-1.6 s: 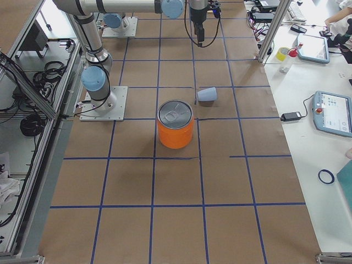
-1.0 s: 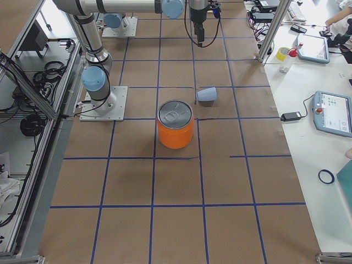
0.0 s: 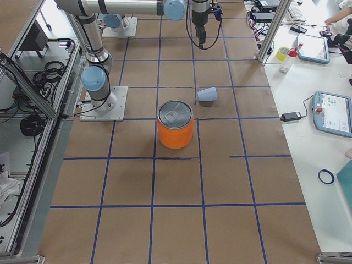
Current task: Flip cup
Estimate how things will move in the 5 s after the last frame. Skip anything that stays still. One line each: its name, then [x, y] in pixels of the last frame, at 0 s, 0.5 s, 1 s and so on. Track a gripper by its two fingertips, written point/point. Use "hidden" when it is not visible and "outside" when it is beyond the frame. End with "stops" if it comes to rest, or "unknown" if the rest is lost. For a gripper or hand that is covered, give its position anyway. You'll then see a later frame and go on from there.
light blue cup: [207, 95] [207, 95] [207, 95] [207, 95] [207, 95] [206, 95] [207, 94] [206, 86] [202, 67] [201, 57] [201, 49]
robot's right gripper: [199, 39]/[202, 50] [214, 64]/[215, 75] [215, 79]/[216, 90] [213, 85]/[215, 96] [211, 89]/[213, 99] [211, 91]/[213, 101] [211, 93]/[212, 100] [213, 91]/[214, 94] [207, 68]/[210, 70] [200, 55]/[204, 56] [198, 48]/[203, 48]

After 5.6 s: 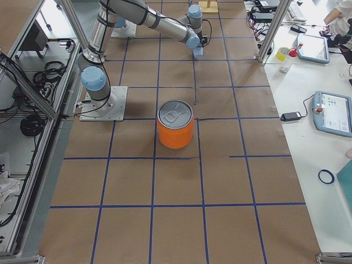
robot's left gripper: outside outside outside outside outside [193, 5]/[194, 8] [196, 23]/[197, 23] [196, 33]/[198, 33] [197, 41]/[199, 41] [198, 45]/[199, 45] [200, 45]/[200, 45]
robot's right gripper: [194, 49]/[200, 49] [192, 50]/[201, 49] [192, 50]/[204, 49] [191, 43]/[204, 45] [194, 42]/[206, 48] [192, 44]/[199, 54] [194, 46]/[197, 56] [195, 46]/[196, 57] [195, 45]/[195, 55] [194, 37]/[194, 48] [193, 36]/[193, 48]

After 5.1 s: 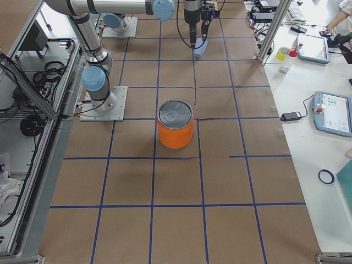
light blue cup: [200, 48] [201, 47] [202, 45] [202, 44] [202, 44] [202, 44] [202, 43] [204, 38] [206, 32] [209, 26] [214, 22]
robot's left gripper: [202, 43]/[202, 43] [211, 33]/[211, 33] [213, 31]/[214, 32] [212, 32]/[212, 34] [207, 39]/[205, 40] [204, 42]/[203, 43] [203, 43]/[203, 44] [204, 42]/[204, 42] [204, 41]/[204, 41] [213, 28]/[213, 28] [219, 18]/[219, 18]

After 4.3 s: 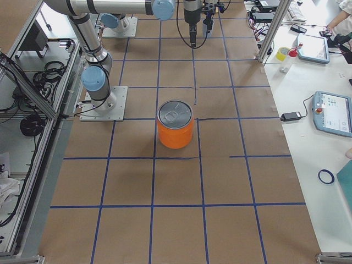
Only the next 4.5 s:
light blue cup: [207, 29] [212, 24] [216, 19] [217, 18] [214, 20] [212, 23] stops
robot's left gripper: [207, 36]/[207, 36] [218, 21]/[218, 21] [218, 19]/[219, 19] [217, 24]/[217, 25] [213, 26]/[213, 26] [211, 24]/[211, 26] [208, 9]/[210, 15] outside outside outside

